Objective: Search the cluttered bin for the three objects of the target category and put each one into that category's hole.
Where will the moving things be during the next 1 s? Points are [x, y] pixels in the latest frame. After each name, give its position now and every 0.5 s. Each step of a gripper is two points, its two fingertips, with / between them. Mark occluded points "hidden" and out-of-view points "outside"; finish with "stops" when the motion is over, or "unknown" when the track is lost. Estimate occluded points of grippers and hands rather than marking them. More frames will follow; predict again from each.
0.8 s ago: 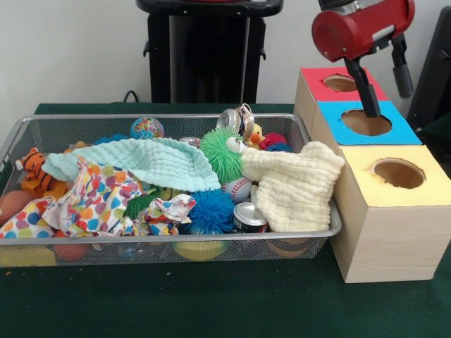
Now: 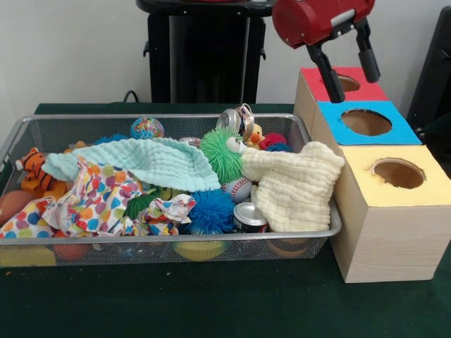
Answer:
gripper: [365, 83]/[341, 98] [339, 95]/[318, 110] [344, 103]/[327, 117]

